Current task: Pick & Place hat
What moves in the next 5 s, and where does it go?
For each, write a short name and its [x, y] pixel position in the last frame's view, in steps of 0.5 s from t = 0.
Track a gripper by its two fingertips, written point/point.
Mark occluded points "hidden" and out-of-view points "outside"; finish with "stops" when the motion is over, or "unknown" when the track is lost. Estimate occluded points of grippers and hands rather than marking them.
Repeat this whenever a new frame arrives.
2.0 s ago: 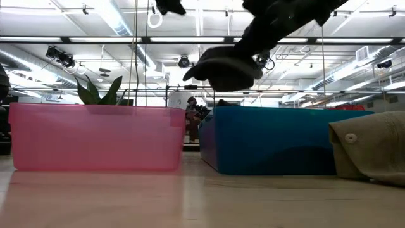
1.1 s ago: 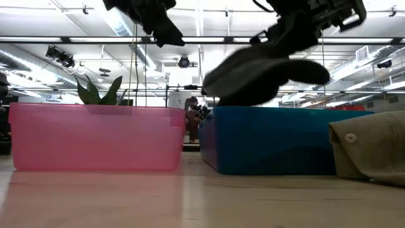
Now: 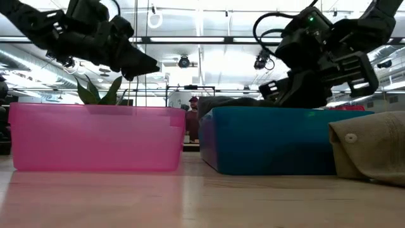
dark olive cap: [259, 124] [259, 124] [259, 122] [259, 120] [265, 124] [273, 121] stops
blue plastic bin: [285, 139] [285, 139] [285, 139] [285, 139] [289, 139] [300, 140] [300, 140] [298, 140] stops
robot's left gripper: [159, 68]/[157, 62] [156, 76]/[154, 70] [156, 75]/[153, 70] [156, 75]/[153, 70] [156, 75]/[153, 70] [156, 75]/[153, 70] [156, 75]/[153, 70] [156, 75]/[153, 70] [156, 75]/[153, 70] [155, 65]/[151, 59] [150, 51]/[147, 44]
robot's right gripper: [278, 128]/[278, 128] [278, 131]/[271, 132] [274, 84]/[258, 95] [227, 73]/[217, 82] [226, 122]/[218, 127] [231, 92]/[222, 100] [291, 85]/[282, 93] [287, 136]/[278, 138] [284, 116]/[276, 119] [258, 67]/[255, 72] [256, 69]/[255, 74]

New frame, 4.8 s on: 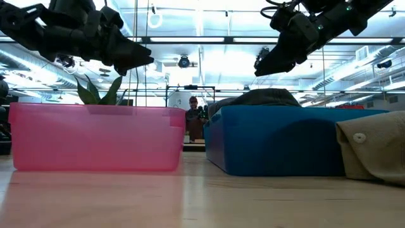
robot's left gripper: [154, 59]/[151, 52] [133, 47]/[129, 40] [125, 64]/[122, 59] [113, 69]/[107, 63] [112, 70]/[106, 64] [115, 66]/[110, 60] [115, 69]/[110, 64] stops
robot's right gripper: [256, 69]/[255, 74] [256, 68]/[255, 73] [257, 69]/[255, 74] [257, 69]/[256, 75] [256, 67]/[256, 75] [255, 65]/[255, 72] [257, 67]/[257, 75] [249, 53]/[250, 64] outside/[258, 11] outside outside

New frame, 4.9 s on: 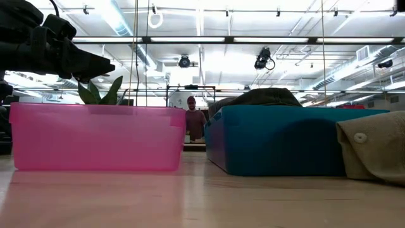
tan hat with button: [392, 148] [392, 148] [393, 149] [396, 150] [403, 102] [339, 25] [218, 13] [155, 38] [136, 64] [123, 92] [116, 129]
robot's right gripper: outside outside outside outside outside outside outside [177, 34]/[177, 34] [152, 65]/[152, 65] [156, 84]/[156, 85] [159, 87]/[160, 88]

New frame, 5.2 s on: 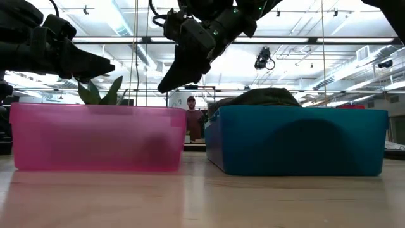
robot's left gripper: [115, 68]/[110, 63] [115, 68]/[110, 63] [115, 68]/[110, 63] [115, 68]/[110, 63] [114, 68]/[109, 61] [115, 69]/[111, 63] [115, 69]/[111, 63] [114, 70]/[110, 63] [113, 69]/[107, 60] [113, 68]/[106, 59] [111, 60]/[102, 50]
robot's right gripper: [161, 88]/[161, 89] [160, 52]/[164, 58] [163, 19]/[166, 28] [194, 28]/[195, 35] [262, 27]/[258, 35] [297, 39]/[291, 46] [308, 53]/[302, 59] [318, 66]/[311, 71] [326, 72]/[318, 77] [324, 67]/[317, 74] [309, 76]/[308, 82]

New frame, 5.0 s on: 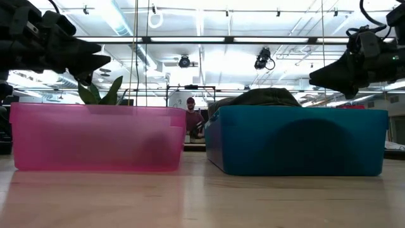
robot's left gripper: [111, 60]/[102, 50] [101, 37]/[86, 24] outside outside outside outside outside outside outside outside outside

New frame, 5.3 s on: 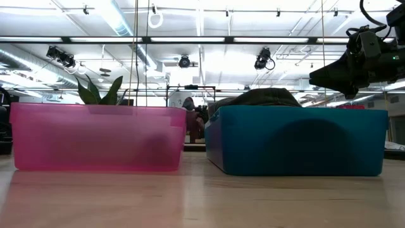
beige cap: hidden hidden hidden [56, 13] [126, 30] [133, 71] [132, 101] [134, 115] [135, 123] [134, 117] [134, 117]
robot's left gripper: outside outside outside outside [123, 15]/[123, 15] [122, 52]/[122, 52] [113, 109]/[112, 109] [114, 126]/[113, 126] [111, 121]/[100, 120] [157, 80]/[148, 84] [179, 87]/[176, 88]

